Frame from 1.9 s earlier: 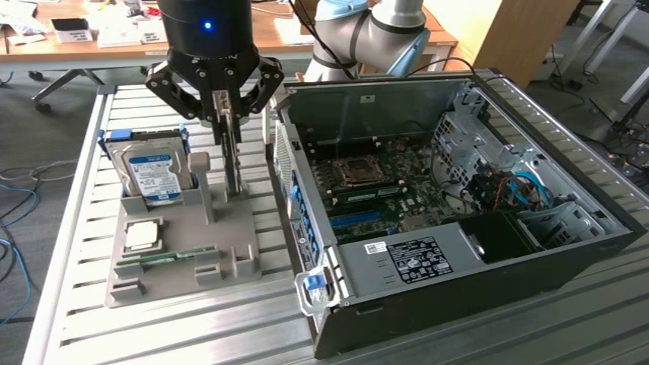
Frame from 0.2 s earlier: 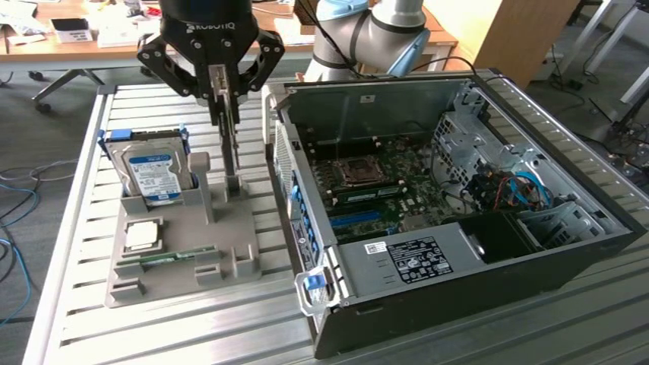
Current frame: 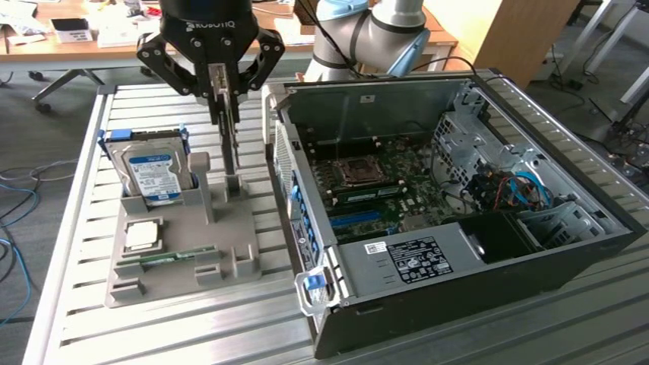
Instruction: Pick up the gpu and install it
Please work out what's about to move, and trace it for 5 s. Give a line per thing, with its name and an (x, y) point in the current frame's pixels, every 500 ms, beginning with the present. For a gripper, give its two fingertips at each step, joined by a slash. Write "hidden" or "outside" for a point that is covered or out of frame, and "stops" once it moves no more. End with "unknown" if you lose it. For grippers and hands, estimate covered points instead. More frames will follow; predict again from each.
graphics card: (227, 131) (227, 131) (230, 130) (234, 130) (240, 129) (247, 128) (253, 127) (260, 127) (267, 126) (275, 125) (283, 125)
gripper: (233, 118)/(217, 120) (233, 118)/(217, 120) (235, 118)/(219, 119) (239, 118)/(224, 119) (245, 117)/(230, 118) (251, 116)/(236, 118) (256, 116)/(241, 117) (263, 115)/(248, 117) (270, 115)/(255, 116) (277, 114)/(263, 115) (285, 113)/(271, 114)

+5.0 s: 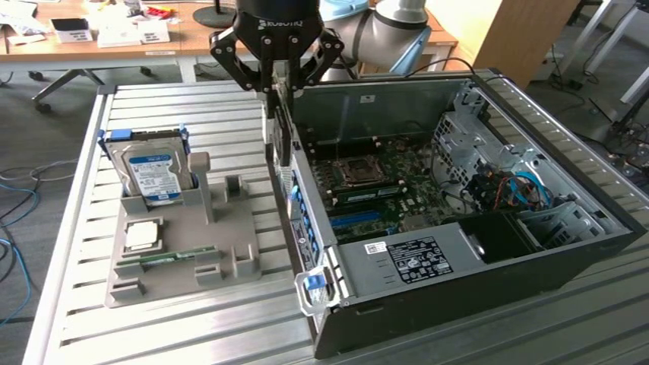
graphics card: (283, 125) (291, 124) (300, 123) (309, 122) (319, 121) (330, 119) (343, 118) (355, 117) (368, 115) (381, 114) (393, 113)
gripper: (285, 113)/(271, 114) (293, 112)/(279, 113) (302, 111)/(288, 112) (309, 110)/(295, 111) (318, 109)/(305, 110) (331, 108)/(317, 109) (344, 107)/(331, 108) (360, 105)/(347, 106) (376, 104)/(363, 105) (390, 103)/(377, 103) (401, 102)/(389, 102)

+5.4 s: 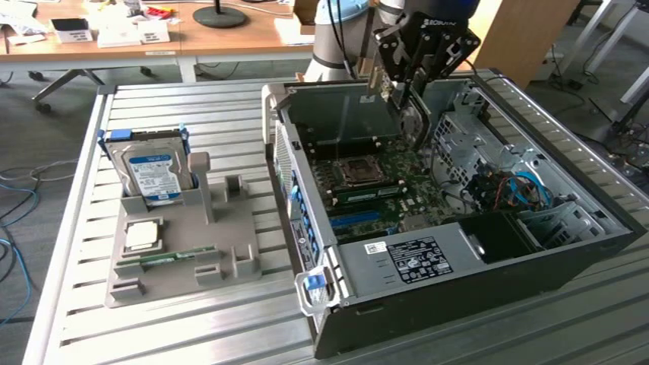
graphics card: (404, 112) (412, 110) (421, 109) (430, 107) (439, 106) (445, 104) (445, 104) (445, 104) (447, 104) (452, 103) (458, 102)
gripper: (410, 101)/(399, 102) (420, 100)/(409, 101) (429, 99)/(418, 100) (438, 98)/(427, 99) (448, 97)/(437, 98) (455, 96)/(444, 97) (455, 96)/(444, 97) (455, 96)/(444, 97) (456, 96)/(445, 97) (462, 96)/(451, 97) (469, 95)/(459, 96)

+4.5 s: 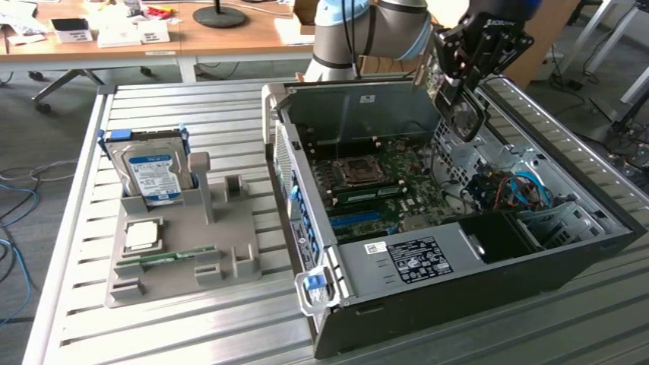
graphics card: (452, 103) (458, 102) (463, 101) (468, 100) stops
gripper: (462, 96)/(451, 97) (469, 95)/(459, 96) (476, 95)/(465, 95) (483, 94)/(473, 95) stops

